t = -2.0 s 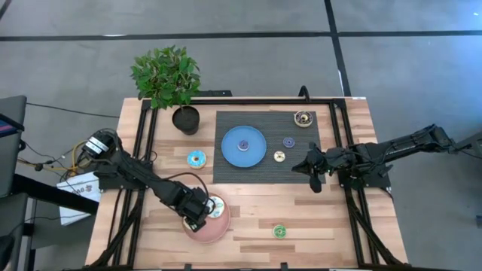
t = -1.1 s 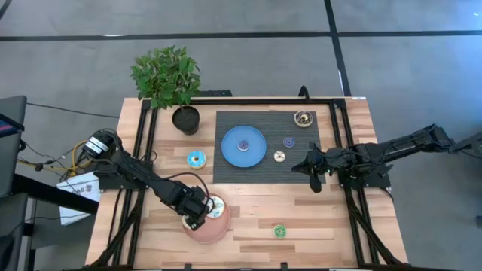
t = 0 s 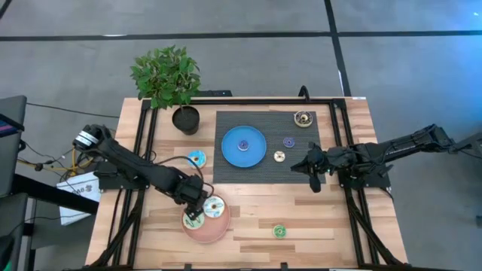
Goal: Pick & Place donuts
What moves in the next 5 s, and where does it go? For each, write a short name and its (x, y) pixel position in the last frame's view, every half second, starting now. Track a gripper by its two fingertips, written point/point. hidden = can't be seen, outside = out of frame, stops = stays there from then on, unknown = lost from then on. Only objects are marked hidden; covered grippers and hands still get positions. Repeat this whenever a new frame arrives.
robot's left gripper: (186, 197)/(194, 208) (187, 173)/(193, 181) (185, 170)/(185, 171) (187, 168)/(187, 168) (192, 169)/(192, 169) (192, 166)/(192, 166) stops
robot's right gripper: (291, 168)/(291, 168) (291, 168)/(291, 168) (289, 162)/(289, 162) (277, 129)/(277, 129) (286, 145)/(288, 144) (277, 157)/(288, 151) (273, 160)/(285, 153) (274, 159)/(283, 154) (275, 158)/(282, 155) (254, 145)/(260, 142) (254, 153)/(260, 149)

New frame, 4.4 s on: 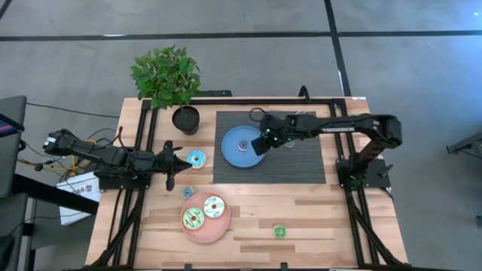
robot's left gripper: (193, 165)/(193, 165) (193, 165)/(193, 165) (193, 165)/(193, 165) (193, 165)/(193, 165) (194, 165)/(194, 165) (195, 163)/(195, 163) (194, 169)/(194, 169) (183, 175)/(184, 175) (175, 172)/(183, 175) (174, 173)/(189, 173) (185, 184)/(200, 180)
robot's right gripper: (258, 146)/(264, 143) (253, 153)/(259, 149) (252, 154)/(261, 148) (251, 151)/(260, 143) (283, 166)/(283, 166) (294, 168)/(294, 168) (303, 169)/(303, 169) stops

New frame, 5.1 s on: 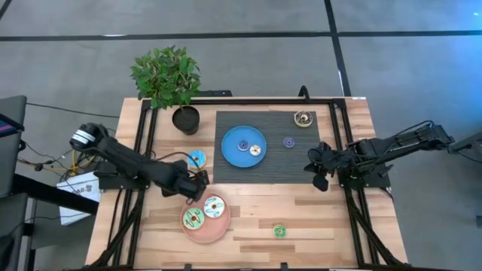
robot's left gripper: (186, 185)/(201, 182) (178, 190)/(194, 185) (179, 191)/(194, 186) (179, 193)/(194, 188) (179, 193)/(194, 188) (180, 194)/(195, 189) (183, 195)/(195, 191) (184, 196)/(195, 192) (187, 190)/(197, 187) (199, 159)/(209, 159) (235, 136)/(243, 142)

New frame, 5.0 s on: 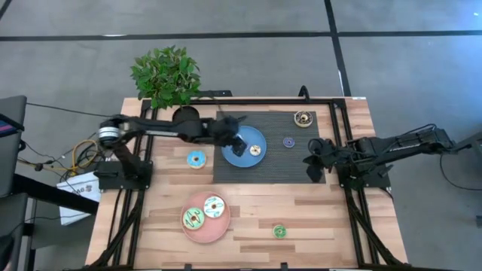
robot's left gripper: (235, 136)/(243, 142) (238, 152)/(246, 157) (237, 152)/(246, 156) (238, 158)/(247, 162) (240, 156)/(249, 161) (237, 154)/(250, 161) (235, 146)/(248, 155) (229, 161)/(235, 171) (214, 172)/(214, 172) (186, 184)/(186, 184) (183, 183)/(183, 183)
robot's right gripper: (304, 160)/(304, 160) (305, 161)/(305, 161) (307, 161)/(307, 161) (307, 161)/(307, 161) (307, 161)/(307, 161) (307, 161)/(307, 161) (307, 163)/(307, 163) (306, 163)/(306, 163) (291, 167)/(291, 167) (285, 197)/(285, 197) (283, 234)/(286, 232)

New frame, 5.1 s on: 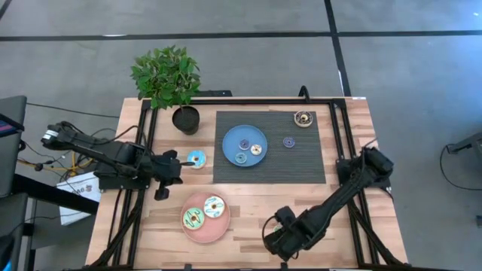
small green donut: (279, 232) hidden hidden hidden hidden hidden hidden hidden hidden hidden (250, 137)
robot's left gripper: (183, 183)/(183, 183) (184, 183)/(184, 183) (184, 182)/(184, 182) (184, 182)/(184, 182) (185, 182)/(185, 182) (187, 178)/(187, 178) (190, 167)/(190, 167) stops
robot's right gripper: (281, 237)/(287, 234) (274, 236)/(288, 229) (275, 236)/(287, 230) (276, 233)/(282, 229) (257, 192)/(262, 188) (238, 142)/(241, 138) (249, 134)/(252, 129) (252, 134)/(255, 130) (250, 137)/(254, 128) (250, 135)/(255, 126) (255, 136)/(260, 130)

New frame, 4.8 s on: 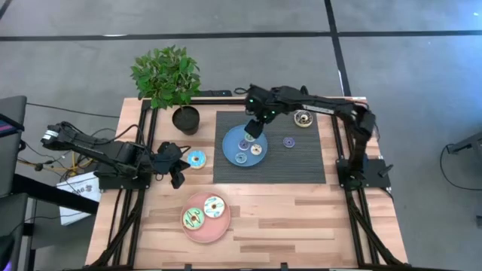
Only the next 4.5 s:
large blue sprinkled donut: (197, 159) (197, 159) (197, 159) (197, 159) (197, 159) (197, 160) (201, 175) (207, 194) (215, 233) (214, 225)
robot's left gripper: (191, 165)/(191, 165) (185, 165)/(188, 169) (182, 158)/(190, 166) (182, 153)/(192, 159) (190, 156)/(200, 162) (191, 158)/(198, 162) (198, 159)/(201, 162) (204, 191)/(207, 194) (211, 231)/(215, 234) (208, 224)/(212, 227)
robot's right gripper: (252, 128)/(259, 120) (267, 164)/(267, 163) (292, 190)/(292, 190) (293, 186)/(293, 186) (296, 189)/(296, 189) (295, 189)/(295, 189) (282, 201)/(282, 201) (297, 208)/(297, 208) (309, 205)/(309, 205) (309, 204)/(309, 204)

